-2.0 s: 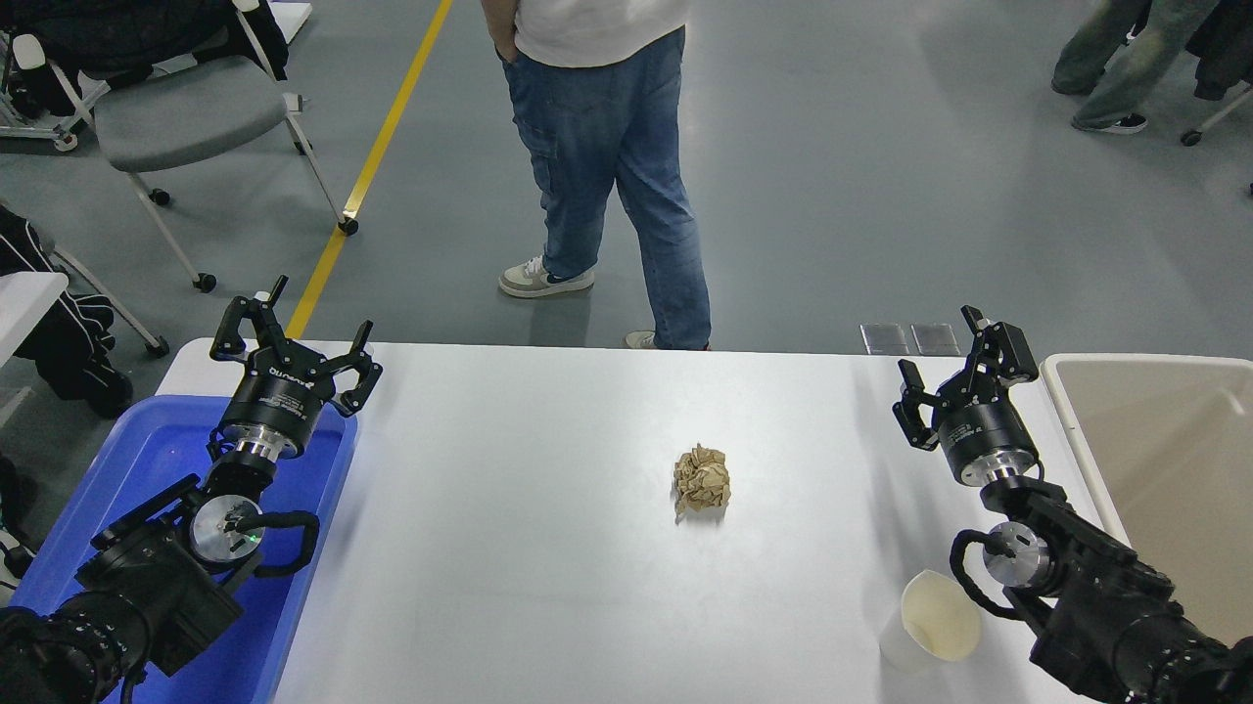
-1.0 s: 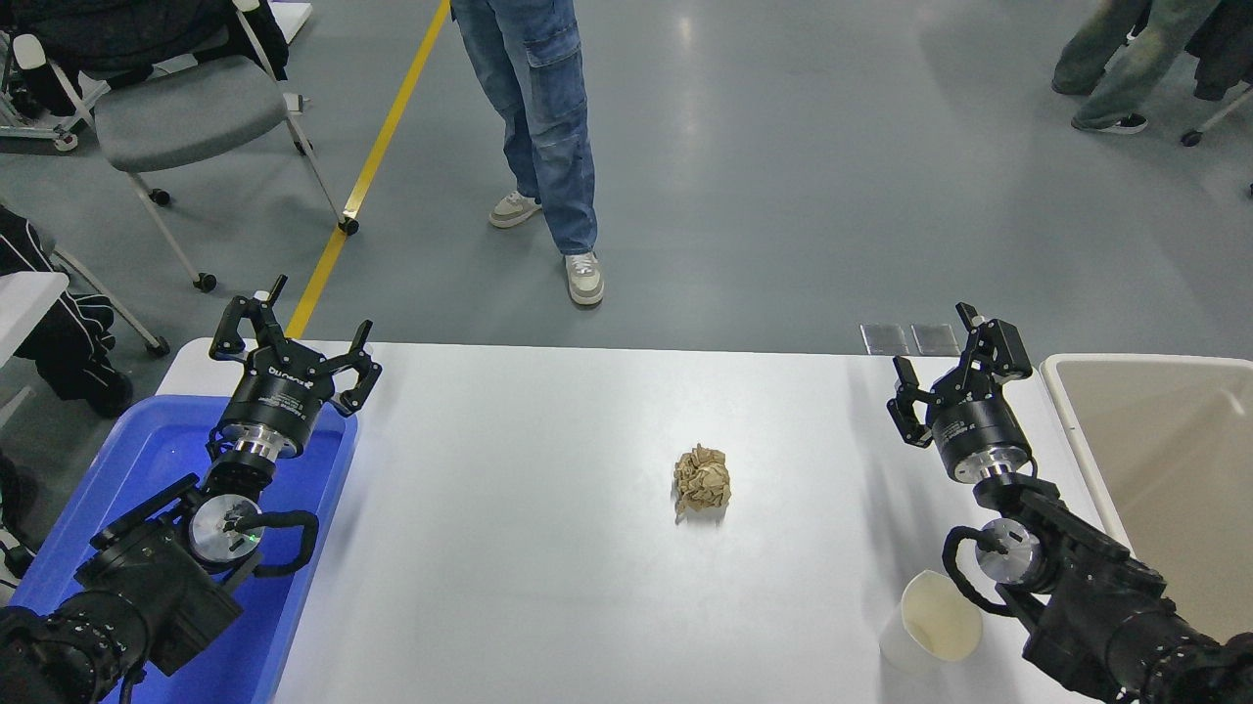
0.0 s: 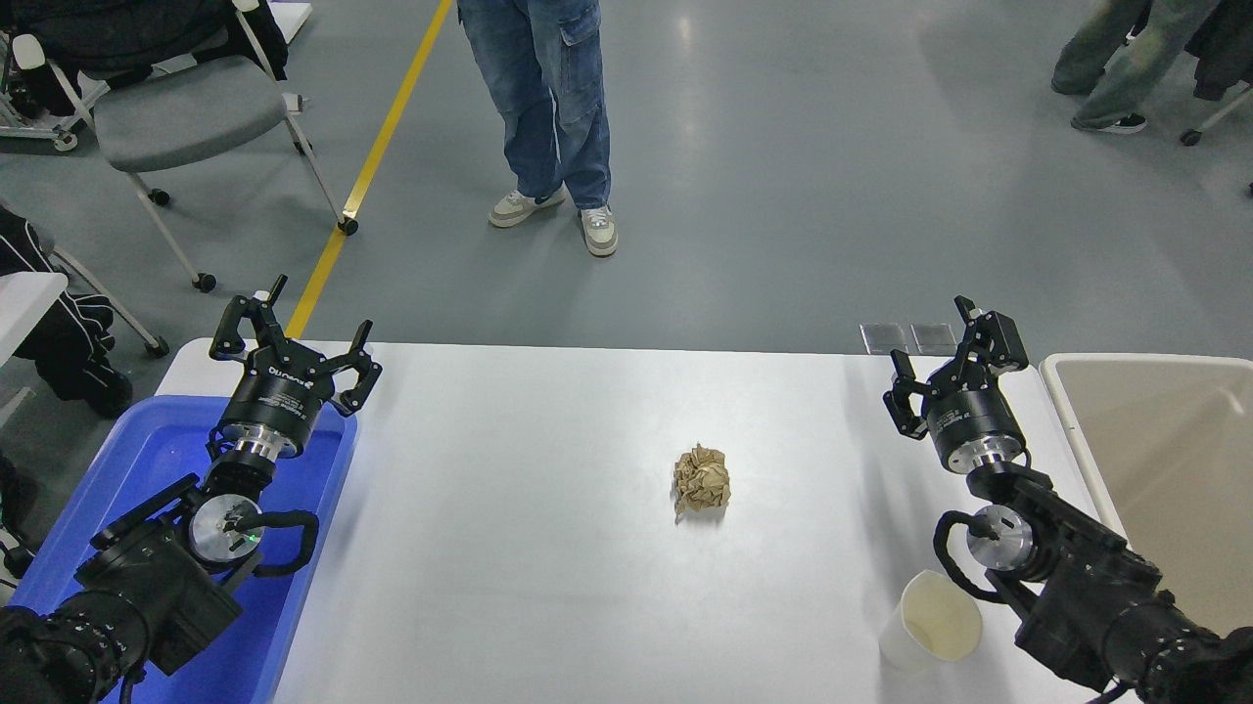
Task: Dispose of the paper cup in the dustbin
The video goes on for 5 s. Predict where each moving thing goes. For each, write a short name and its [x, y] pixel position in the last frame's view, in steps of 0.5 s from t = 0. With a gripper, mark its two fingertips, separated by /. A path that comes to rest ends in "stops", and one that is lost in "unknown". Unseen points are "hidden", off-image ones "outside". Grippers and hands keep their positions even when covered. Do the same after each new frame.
white paper cup: [932, 622] [932, 622] [932, 622] [932, 622] [932, 622] [932, 622] [932, 622] [935, 622] [948, 608] [994, 565] [1042, 474]
robot's right gripper: [962, 293]/[901, 341] [957, 257]/[905, 317] [934, 282]/[923, 352] [907, 421]/[956, 449] [928, 582]/[990, 564] [925, 614]/[983, 586] [941, 606]/[956, 599] [948, 605]/[948, 605] [947, 598]/[947, 598] [1001, 551]/[1001, 551] [1064, 425]/[1064, 425]

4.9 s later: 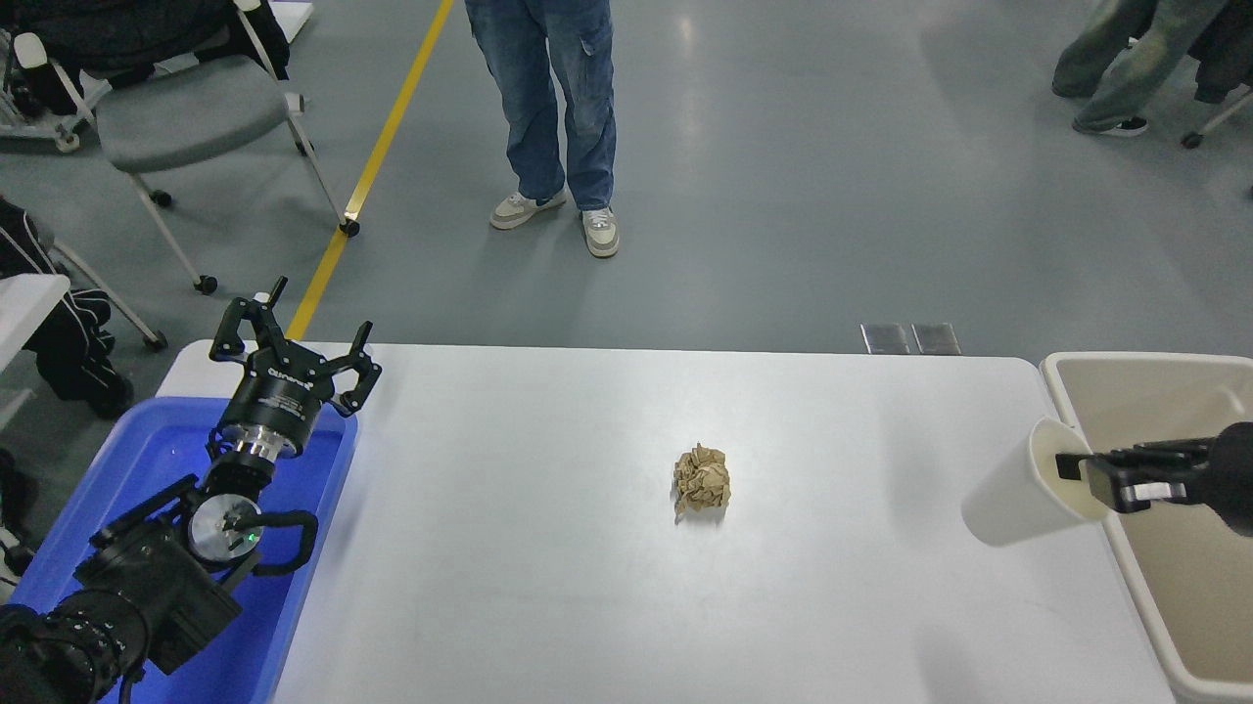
white paper cup: [1034, 487] [1076, 420] [1129, 362] [1187, 359] [1239, 438] [1248, 469] [1250, 493] hidden hidden hidden hidden
robot's right gripper: [1051, 454]/[1051, 454] [1096, 373]/[1096, 373] [1149, 341]/[1149, 341] [1213, 355]/[1213, 355] outside outside outside outside outside outside/[1186, 439] [1097, 295]/[1024, 346]

